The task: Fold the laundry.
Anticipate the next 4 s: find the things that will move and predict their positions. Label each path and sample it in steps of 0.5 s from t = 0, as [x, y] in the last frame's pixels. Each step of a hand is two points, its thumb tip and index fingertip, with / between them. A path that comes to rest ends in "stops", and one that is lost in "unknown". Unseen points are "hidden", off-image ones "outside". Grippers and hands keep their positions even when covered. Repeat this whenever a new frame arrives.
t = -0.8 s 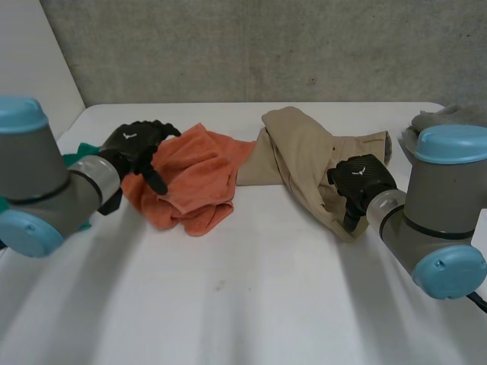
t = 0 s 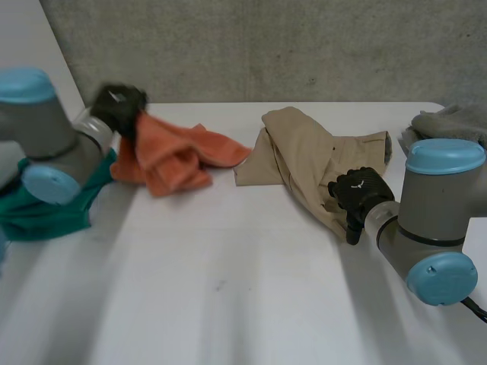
orange towel: [174, 154] [127, 156] [81, 157] [62, 157] stops
khaki shorts: [317, 166] [315, 164] [314, 161] [307, 157] [310, 175] [251, 125] [263, 186] [259, 194] [256, 202]
left robot hand: [132, 138]/[145, 101] [144, 149]/[158, 99] [156, 161]/[172, 96] [220, 163]/[248, 99] [221, 138]/[237, 100] outside [212, 119]/[215, 79] [198, 194]/[207, 154] [183, 269]/[198, 230]
right robot hand: [352, 241]/[332, 192] [345, 230]/[331, 188] [338, 219]/[329, 184] [312, 195]/[294, 166] [359, 158]/[346, 129] outside [355, 98]/[345, 48] [352, 159]/[338, 123] [348, 220]/[331, 198]

